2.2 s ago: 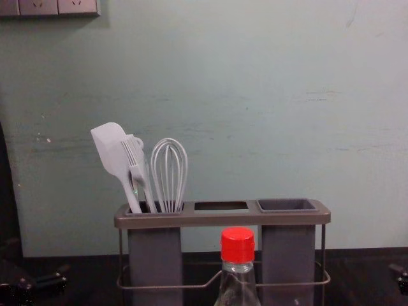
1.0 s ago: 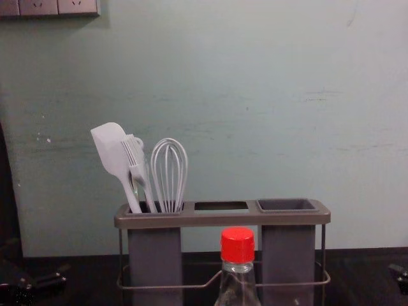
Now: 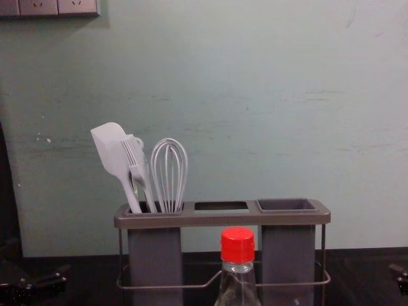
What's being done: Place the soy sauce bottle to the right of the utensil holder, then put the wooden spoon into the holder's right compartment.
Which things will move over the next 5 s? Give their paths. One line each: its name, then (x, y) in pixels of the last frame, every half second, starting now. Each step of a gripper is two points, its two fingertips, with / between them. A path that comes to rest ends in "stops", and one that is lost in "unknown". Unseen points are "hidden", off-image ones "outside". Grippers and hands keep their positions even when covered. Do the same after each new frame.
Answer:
robot's right gripper: (395, 272)/outside (395, 272)/outside (395, 272)/outside (395, 272)/outside (395, 272)/outside (406, 276)/outside outside outside/(407, 268) (243, 297)/(290, 255) (204, 271)/(256, 235) (204, 263)/(250, 236)

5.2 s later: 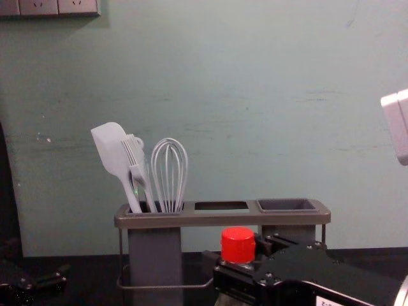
soy sauce bottle with red cap: (237, 270) (244, 266) (314, 247) (327, 248) (341, 249) (354, 250) (350, 253) stops
robot's right gripper: (206, 261)/(243, 240) (219, 247)/(240, 235) (293, 203)/(312, 196) (371, 203)/(389, 199) (358, 199)/(375, 195) (342, 204)/(359, 200) (339, 205)/(360, 200) (345, 167)/(389, 161) (325, 219)/(369, 199) outside outside

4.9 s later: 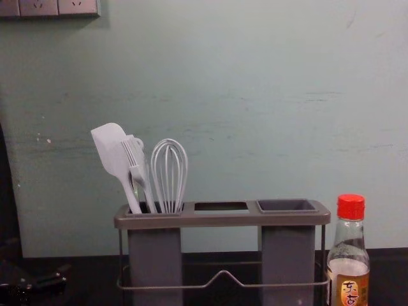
robot's right gripper: outside outside outside outside outside outside outside outside outside outside outside/(330, 293)

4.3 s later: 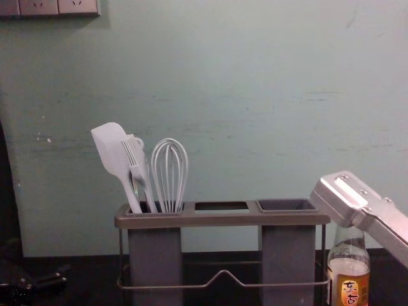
wooden spoon: hidden hidden (352, 258) (380, 209) (378, 210) (368, 198) (328, 158) (301, 105) (300, 98) (288, 122) (286, 150)
robot's right gripper: outside outside (301, 253)/(339, 228) (337, 182)/(380, 165) (334, 183)/(377, 166) (321, 151)/(360, 136) (260, 99)/(299, 90) (271, 36)/(313, 35) (273, 32)/(315, 32) (258, 59)/(300, 51) (253, 81)/(295, 69)

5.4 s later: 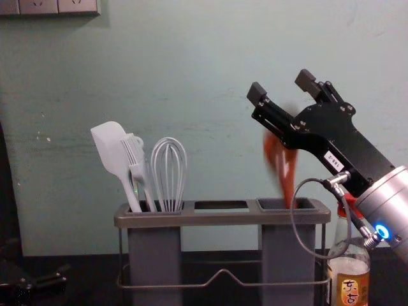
wooden spoon: (287, 193) (286, 217) (280, 217) (274, 217) stops
robot's right gripper: (253, 88)/(298, 75) (267, 73)/(318, 63) (294, 61)/(345, 51) (344, 56)/(397, 46) (386, 76)/outside (385, 151)/outside (384, 214)/outside (383, 227)/outside (385, 235)/outside stops

